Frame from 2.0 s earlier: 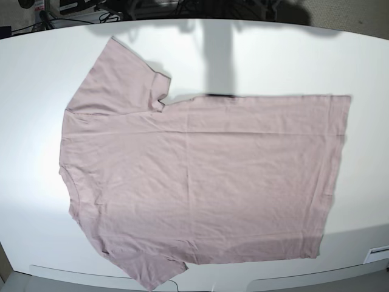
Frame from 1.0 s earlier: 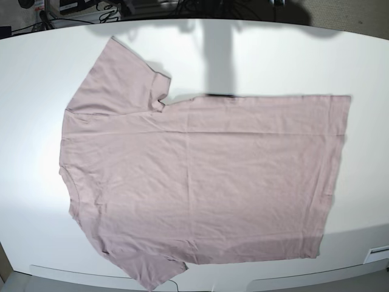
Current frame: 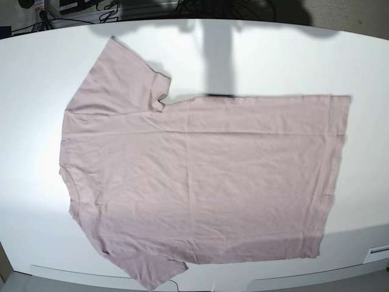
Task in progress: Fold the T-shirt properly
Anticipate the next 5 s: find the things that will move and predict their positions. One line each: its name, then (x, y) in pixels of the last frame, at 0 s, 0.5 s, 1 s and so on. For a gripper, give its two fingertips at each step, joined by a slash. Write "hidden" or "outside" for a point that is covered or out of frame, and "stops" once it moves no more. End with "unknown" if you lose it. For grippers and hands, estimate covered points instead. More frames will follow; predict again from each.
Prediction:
robot's left gripper: outside (313, 3)/outside (307, 47)/(295, 30) (339, 91)/(332, 74) (325, 98)/(320, 81) (326, 101)/(323, 91) (324, 89)/(324, 89) stops
robot's right gripper: outside outside (113, 30)/(102, 42) (118, 39)/(107, 52) (123, 38)/(111, 50) (122, 37)/(110, 49) (116, 40)/(102, 56) (109, 41)/(100, 63) (93, 48)/(85, 68) (101, 68)/(94, 87) (108, 66)/(104, 83)

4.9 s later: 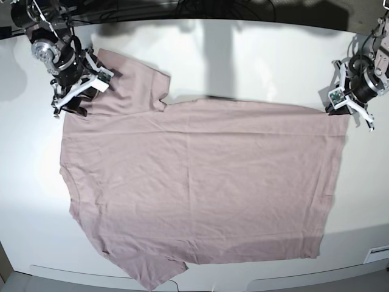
pink T-shirt: (190, 174) (190, 175) (194, 168) (195, 146) (194, 144) (194, 160) (195, 170) (197, 175) stops
robot's left gripper: (323, 89)/(322, 88) (323, 89)/(322, 88) (320, 89)/(320, 88) (326, 57)/(326, 57) (353, 89)/(352, 89) (358, 126)/(358, 126) (342, 144)/(341, 143) (341, 150)/(340, 149) (358, 154)/(347, 144) (339, 157)/(338, 157) (320, 138)/(320, 138)
robot's right gripper: (107, 67)/(102, 86) (110, 69)/(107, 80) (108, 74)/(107, 75) (101, 41)/(101, 42) (82, 75)/(81, 76) (91, 114)/(90, 114) (96, 148)/(95, 148) (99, 169)/(98, 169) (90, 162)/(78, 169) (99, 165)/(99, 165) (113, 153)/(112, 153)

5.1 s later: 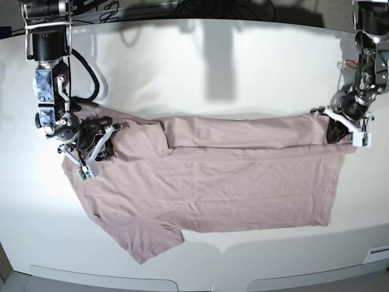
pink T-shirt: (196, 175) (192, 160) (188, 145) (185, 142) (186, 141) (187, 134) (186, 125) (181, 116) (179, 110) stops
robot's left gripper: (321, 132)/(321, 132) (326, 103)/(325, 103) (327, 61)/(327, 61) (328, 116)/(328, 116) (316, 114)/(316, 114) (319, 72)/(318, 72) (310, 57)/(309, 57) (317, 41)/(317, 41) (318, 26)/(318, 26) (368, 93)/(356, 89) (348, 146)/(339, 144)
robot's right gripper: (112, 149)/(112, 149) (112, 113)/(111, 113) (104, 86)/(104, 86) (102, 87)/(102, 87) (102, 86)/(102, 86) (102, 85)/(102, 85) (102, 70)/(102, 70) (88, 66)/(87, 66) (87, 70)/(87, 71) (95, 111)/(87, 116) (99, 128)/(83, 137)

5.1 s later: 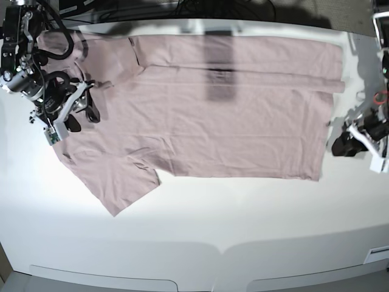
pink T-shirt: (179, 109) (179, 109) (179, 109) (179, 109) (179, 109) (179, 109) (179, 109) (180, 112) (181, 117) (185, 127) (194, 125)
robot's left gripper: (338, 153)/(330, 152) (319, 167)/(311, 164) (298, 164)/(294, 162) (294, 164)/(294, 164) (291, 165)/(291, 165) (291, 164)/(290, 164) (290, 164)/(290, 164) (291, 164)/(290, 164) (299, 172)/(299, 172) (315, 183)/(314, 183) (341, 165)/(340, 165)
robot's right gripper: (98, 124)/(82, 133) (97, 117)/(82, 127) (97, 118)/(81, 127) (83, 165)/(66, 171) (82, 192)/(66, 197) (94, 183)/(79, 189) (92, 164)/(81, 169) (90, 174)/(90, 174) (94, 193)/(94, 193) (83, 213)/(82, 213) (90, 193)/(90, 193)

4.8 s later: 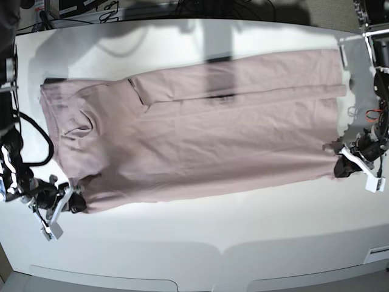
pink T-shirt: (191, 133) (198, 114) (196, 104) (201, 101) (203, 100) (203, 100) (203, 100) (203, 100) (215, 101) (232, 102) (227, 103)
robot's left gripper: (331, 173)/(330, 173) (340, 145)/(339, 145) (332, 113)/(332, 113) (334, 103)/(334, 102) (360, 110)/(344, 104) (376, 94)/(361, 91) (360, 80)/(347, 82) (340, 85)/(332, 88) (338, 92)/(337, 92) (375, 100)/(374, 99) (332, 106)/(331, 106)
robot's right gripper: (85, 212)/(85, 212) (72, 178)/(71, 178) (66, 135)/(66, 135) (78, 120)/(77, 121) (85, 114)/(73, 119) (90, 123)/(79, 127) (125, 130)/(112, 137) (125, 131)/(113, 138) (133, 133)/(124, 138) (174, 118)/(164, 125) (192, 116)/(181, 125)

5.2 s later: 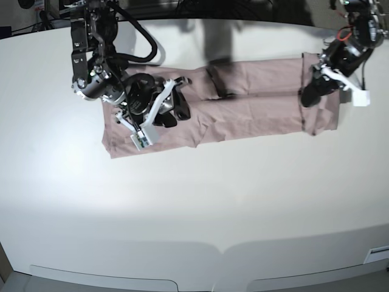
pink T-shirt: (218, 104) (210, 105) (206, 105) (206, 105) (206, 105) (207, 105) (207, 105) (184, 109) (189, 110) (222, 106) (253, 92)
robot's left gripper: (301, 103)/(300, 103) (255, 114)/(254, 114) (211, 120)/(194, 113) (233, 147)/(213, 133) (259, 131)/(239, 116) (259, 127)/(239, 113) (259, 127)/(239, 113) (260, 121)/(240, 106) (283, 123)/(264, 108) (338, 143)/(319, 132) (335, 128)/(318, 117)
robot's right gripper: (191, 117)/(181, 126) (191, 118)/(180, 126) (184, 122)/(173, 130) (116, 129)/(104, 134) (82, 117)/(73, 117) (112, 117)/(103, 117) (139, 116)/(133, 117) (89, 135)/(88, 135) (158, 139)/(157, 140) (242, 131)/(240, 132) (277, 116)/(275, 117)

